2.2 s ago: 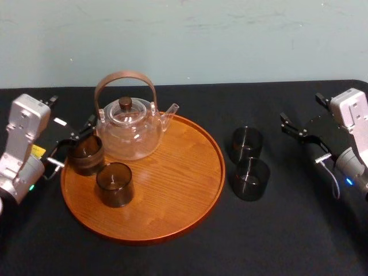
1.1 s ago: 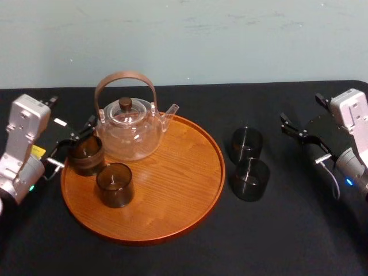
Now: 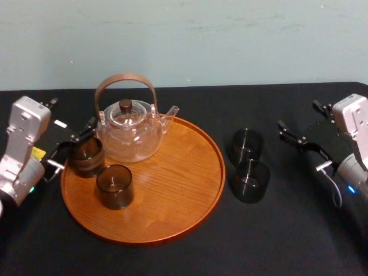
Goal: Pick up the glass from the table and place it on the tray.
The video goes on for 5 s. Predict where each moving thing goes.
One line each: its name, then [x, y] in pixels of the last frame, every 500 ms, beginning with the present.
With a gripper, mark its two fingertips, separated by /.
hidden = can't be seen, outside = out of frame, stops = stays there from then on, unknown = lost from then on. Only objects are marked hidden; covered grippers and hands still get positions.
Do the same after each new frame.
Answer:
robot's right gripper: [281, 118]/[313, 100] [276, 146]/[308, 125] [265, 173]/[294, 149] [258, 181]/[286, 158] [255, 188]/[281, 165] [251, 187]/[277, 166] [246, 185]/[271, 164] [241, 181]/[265, 161] [233, 184]/[257, 163] stops

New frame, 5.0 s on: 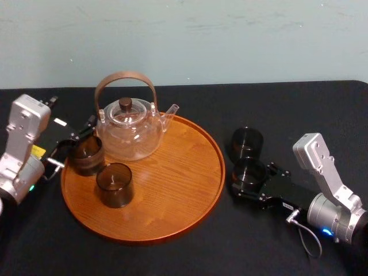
smoky glass cup: [249, 178] [246, 177] [221, 175] [191, 180] [176, 182] [174, 186] [174, 189] [171, 191] stops
robot's right gripper: [234, 183]/[256, 164] [231, 179]/[252, 160] [206, 181]/[226, 157] [176, 187]/[197, 161] [161, 190]/[181, 163] [159, 194]/[179, 168] [159, 196]/[179, 170] [159, 197]/[181, 168] [162, 187]/[184, 159] [176, 175]/[199, 146] [214, 180]/[238, 153]

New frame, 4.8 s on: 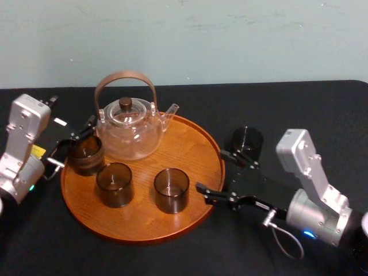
robot's right gripper: [197, 181]/[220, 152] [241, 170]/[266, 148] [257, 157]/[284, 139] [245, 148]/[271, 133] [237, 146]/[262, 130] [235, 145]/[260, 129] [231, 145]/[256, 130] stops

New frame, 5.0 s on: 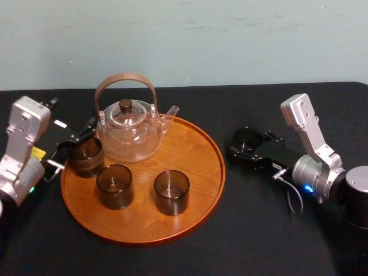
smoky glass cup: [247, 147] [247, 146] [244, 145] [225, 138] [207, 136] [197, 141] [193, 146] [193, 149] stops
robot's right gripper: [232, 144]/[255, 130] [232, 144]/[255, 130] [230, 145]/[252, 130] [210, 140]/[232, 120] [191, 139]/[212, 119] [179, 145]/[200, 124] [179, 151]/[199, 130] [179, 151]/[199, 130] [178, 149]/[201, 127] [189, 131]/[214, 108] [239, 128]/[266, 109]

